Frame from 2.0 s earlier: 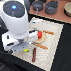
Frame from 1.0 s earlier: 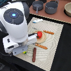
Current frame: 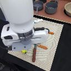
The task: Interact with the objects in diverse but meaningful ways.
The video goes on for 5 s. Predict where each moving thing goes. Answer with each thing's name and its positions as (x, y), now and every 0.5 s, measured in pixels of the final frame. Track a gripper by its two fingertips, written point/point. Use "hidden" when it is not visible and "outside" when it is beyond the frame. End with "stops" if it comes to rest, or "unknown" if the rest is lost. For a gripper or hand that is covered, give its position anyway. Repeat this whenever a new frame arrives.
brown toy sausage: (34, 55) (34, 55) (34, 55) (34, 55) (34, 55) (34, 55) (34, 55) (39, 53) (41, 41) (44, 32) (46, 26)
gripper: (21, 48)/(34, 46) (25, 48)/(38, 47) (29, 51)/(41, 49) (29, 52)/(40, 51) (28, 53)/(39, 52) (29, 53)/(38, 52) (33, 53)/(35, 52) (38, 50)/(40, 49) (39, 38)/(42, 37) (42, 29)/(44, 29) (45, 23)/(47, 23)

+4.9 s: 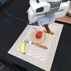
brown toy sausage: (46, 27) (47, 23) (48, 19) (47, 18) (44, 15) (42, 10) (39, 5) (38, 2) (39, 0) hidden hidden
gripper: (44, 24)/(47, 24) (47, 19)/(50, 19) (46, 18)/(49, 17) (45, 16)/(47, 16) (43, 13)/(45, 12) (41, 8)/(42, 7) (38, 4)/(40, 4) (36, 1)/(38, 0) outside outside outside

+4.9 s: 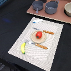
brown toy sausage: hidden (38, 0) (38, 0) (38, 3) (38, 5) (38, 5) (38, 5) (38, 5) (38, 5) (38, 5) hidden
gripper: outside outside outside outside (37, 0)/outside outside outside outside (40, 3)/outside (41, 10)/(48, 5) (40, 19)/(48, 14)

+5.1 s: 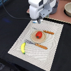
gripper: (40, 21)/(47, 15) (38, 27)/(43, 20) (39, 31)/(44, 24) (40, 33)/(44, 26) (43, 34)/(40, 26) (44, 35)/(38, 28) (43, 35)/(38, 28) (44, 35)/(36, 29) (45, 34)/(35, 31) (44, 35)/(34, 32) (44, 35)/(34, 33)

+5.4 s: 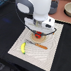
red toy tomato: (38, 35) (38, 35) (42, 31) (45, 27) (50, 20) (54, 13) (55, 9) (55, 4) (54, 6) (52, 8) (49, 8)
gripper: (43, 35)/(35, 33) (41, 35)/(36, 33) (44, 34)/(38, 32) (49, 27)/(42, 25) (55, 19)/(47, 18) (58, 12)/(51, 12) (59, 7)/(53, 7) (59, 3)/(53, 3) outside/(53, 0) outside outside/(51, 1)

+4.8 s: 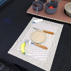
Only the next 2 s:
red toy tomato: (51, 9) (49, 8) (50, 7) stops
gripper: outside/(51, 1) (60, 1)/outside (58, 1)/outside (57, 2)/outside (56, 6)/outside

